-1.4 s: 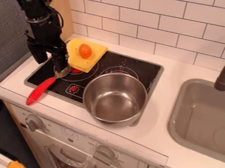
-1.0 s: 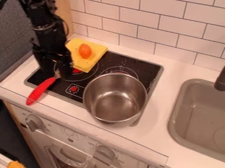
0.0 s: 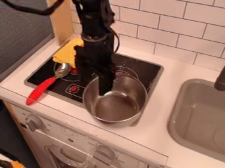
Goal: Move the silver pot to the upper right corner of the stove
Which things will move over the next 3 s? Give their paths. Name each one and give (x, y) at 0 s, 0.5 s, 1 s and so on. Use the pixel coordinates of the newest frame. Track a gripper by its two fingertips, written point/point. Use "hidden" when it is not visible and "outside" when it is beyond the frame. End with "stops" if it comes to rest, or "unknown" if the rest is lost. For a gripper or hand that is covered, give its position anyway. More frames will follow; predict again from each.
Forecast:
silver pot: (115, 100) (120, 103) (129, 99) (140, 72) (146, 53) (147, 56) (149, 57)
black robot gripper: (83, 82)/(104, 94) (91, 93)/(101, 98) (102, 92)/(106, 94) (115, 66)/(118, 68) (122, 51)/(126, 52) (123, 54)/(129, 57) (114, 52)/(129, 57)

